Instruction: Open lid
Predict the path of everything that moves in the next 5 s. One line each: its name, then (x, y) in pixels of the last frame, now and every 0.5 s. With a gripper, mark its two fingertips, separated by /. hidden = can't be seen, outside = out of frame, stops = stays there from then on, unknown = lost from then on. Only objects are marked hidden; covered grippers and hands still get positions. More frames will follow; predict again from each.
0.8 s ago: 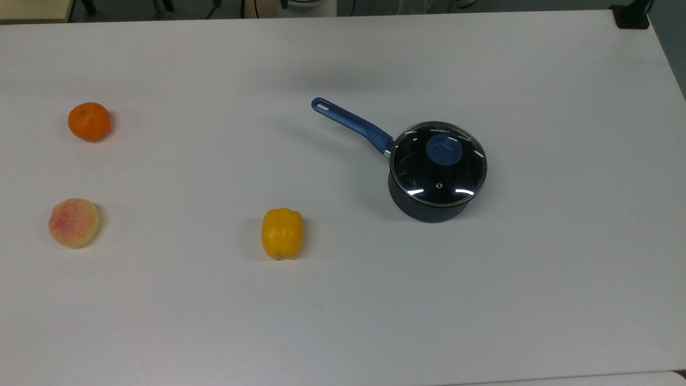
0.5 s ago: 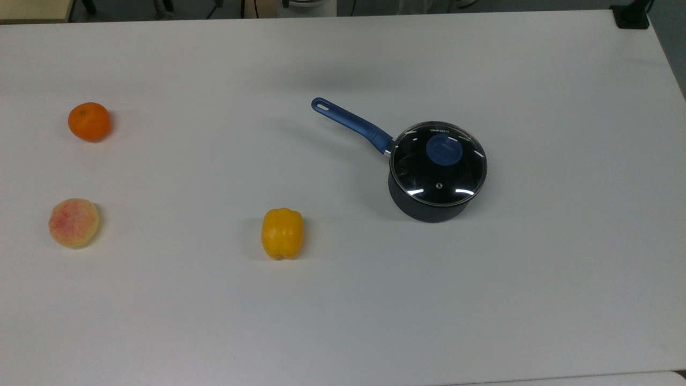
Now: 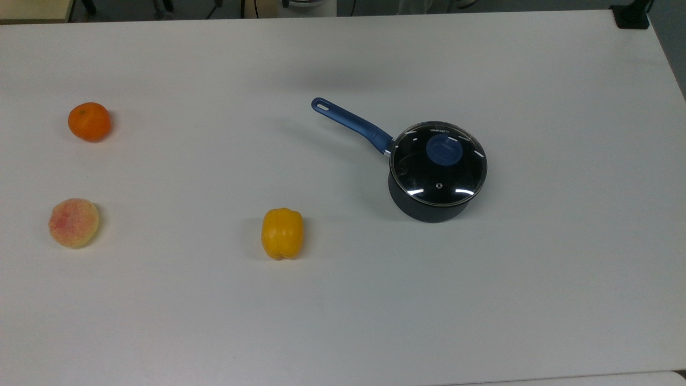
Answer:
glass lid with blue knob: (438, 163) (438, 163) (438, 163) (438, 163) (438, 163) (438, 163) (438, 163) (441, 164) (442, 165) (435, 162) (413, 147)
gripper: (222, 4)/(283, 4) (239, 4)/(298, 3) (310, 14)/(368, 16) (380, 62)/(435, 70) (420, 128)/(474, 133) (420, 152)/(472, 156) (424, 154)/(472, 157) (429, 155)/(470, 158) (432, 157)/(468, 158) (427, 154)/(463, 156) (404, 139)/(440, 142)

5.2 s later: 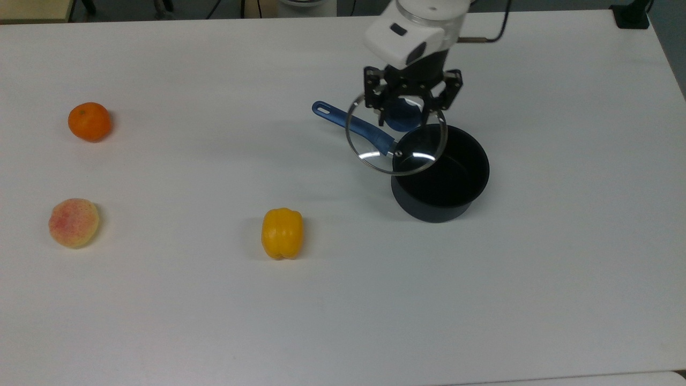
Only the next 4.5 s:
glass lid with blue knob: (397, 132) (336, 85) (273, 56) (250, 55) (255, 85) (259, 94) stops
gripper: (384, 122)/(421, 124) (318, 73)/(355, 68) (257, 49)/(292, 41) (235, 50)/(266, 41) (242, 84)/(272, 78) (244, 86)/(274, 81) (236, 79)/(279, 71) outside outside (246, 4)/outside

